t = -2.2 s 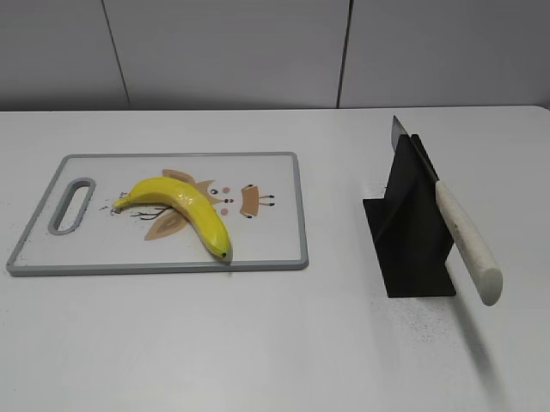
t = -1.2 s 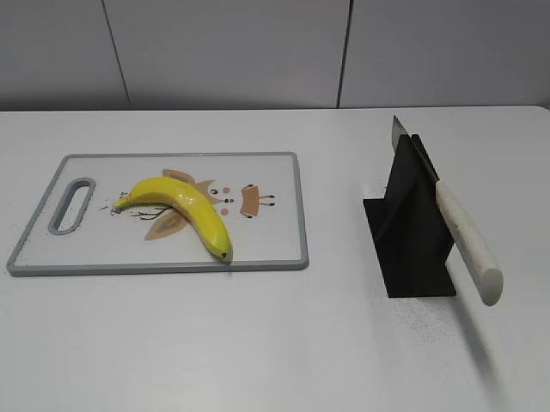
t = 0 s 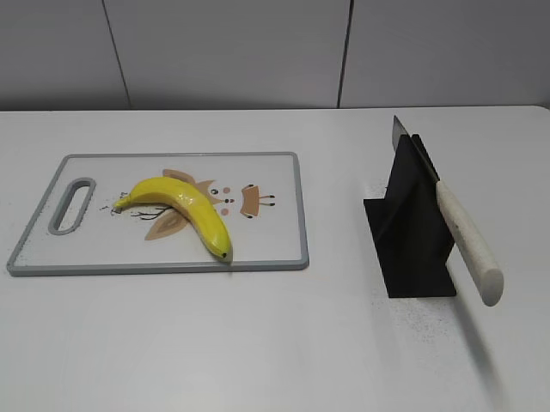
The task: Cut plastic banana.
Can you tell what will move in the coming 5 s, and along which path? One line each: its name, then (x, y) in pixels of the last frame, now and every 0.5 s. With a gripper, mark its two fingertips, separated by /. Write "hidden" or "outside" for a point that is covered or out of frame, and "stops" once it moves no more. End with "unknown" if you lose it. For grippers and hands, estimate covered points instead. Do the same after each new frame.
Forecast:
white-handled kitchen knife: (449, 210) (449, 210) (449, 210) (449, 210) (450, 210) (454, 206) (470, 181) (481, 136) (459, 70) (434, 9) (331, 64)
robot's right gripper: outside outside (500, 213)/outside (447, 263)/(495, 256) (454, 263)/(471, 263) (456, 264)/(473, 264) (482, 229)/(501, 228) (513, 196)/(533, 195) (522, 115)/(539, 109) (476, 50)/(488, 40) (411, 87)/(410, 75)

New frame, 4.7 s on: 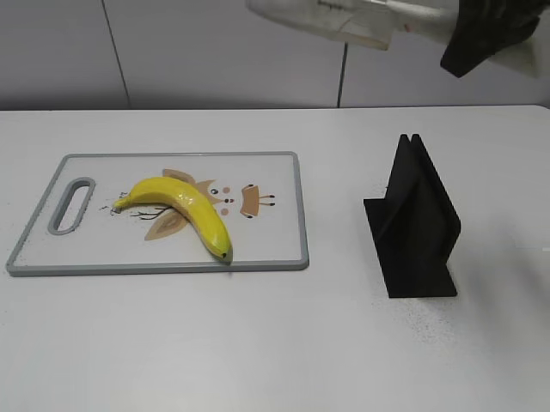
white-handled kitchen knife: (391, 24) (297, 86) (217, 109) (198, 103) (191, 98) (197, 105) (200, 134) (210, 187) (206, 163) (206, 140) (208, 120)
robot's left gripper: outside outside (45, 49)/(50, 105) (97, 71)/(97, 119) (105, 93)/(105, 114) (123, 129)/(123, 129) (139, 164)/(139, 164) (162, 218)/(163, 219) (164, 215)/(164, 216) (136, 147)/(136, 148) (126, 117)/(127, 119)
robot's right gripper: (455, 61)/(462, 49) (389, 106)/(385, 94) (318, 111)/(314, 100) (292, 113)/(288, 102) (285, 110)/(281, 99) (286, 103)/(282, 92) (281, 118)/(277, 108) (288, 178)/(284, 170) (285, 167)/(281, 159) (277, 116)/(274, 106) (277, 104)/(274, 94)

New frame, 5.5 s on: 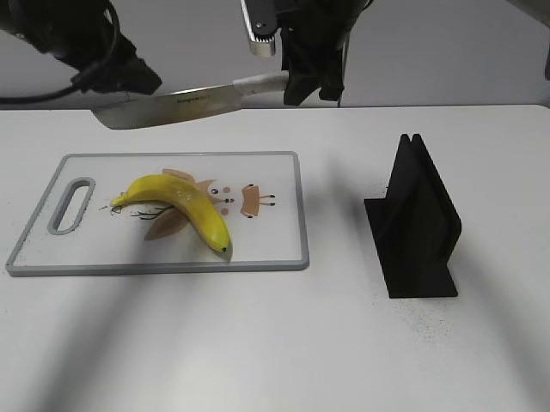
white-handled kitchen knife: (211, 100) (254, 44) (296, 32) (381, 89) (464, 132) (469, 168) (465, 193) (450, 200) (444, 201) stops
robot's left gripper: (129, 43)/(154, 90) outside/(35, 45) outside outside outside stops
robot's right gripper: (290, 101)/(288, 91) (298, 84)/(305, 77) (327, 71)/(338, 66) (399, 122)/(414, 119) (480, 177)/(499, 176) (488, 227)/(507, 228) (472, 237)/(491, 237) (447, 242)/(464, 242) (427, 195)/(496, 193) outside outside

